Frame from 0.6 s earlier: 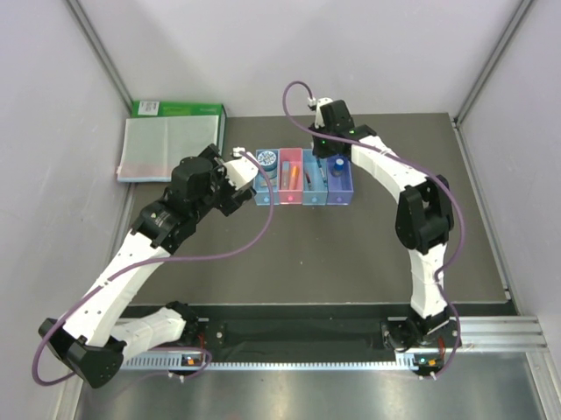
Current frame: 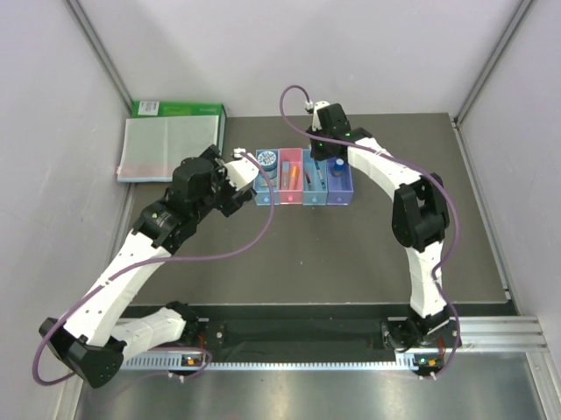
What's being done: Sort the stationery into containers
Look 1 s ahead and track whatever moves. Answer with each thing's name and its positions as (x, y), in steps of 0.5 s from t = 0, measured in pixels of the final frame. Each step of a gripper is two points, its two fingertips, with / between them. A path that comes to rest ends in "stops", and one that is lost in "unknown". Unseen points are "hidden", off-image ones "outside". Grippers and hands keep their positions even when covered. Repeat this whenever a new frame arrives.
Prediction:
robot's right gripper: (314, 155)/(314, 155) (310, 157)/(317, 154) (305, 147)/(332, 134)

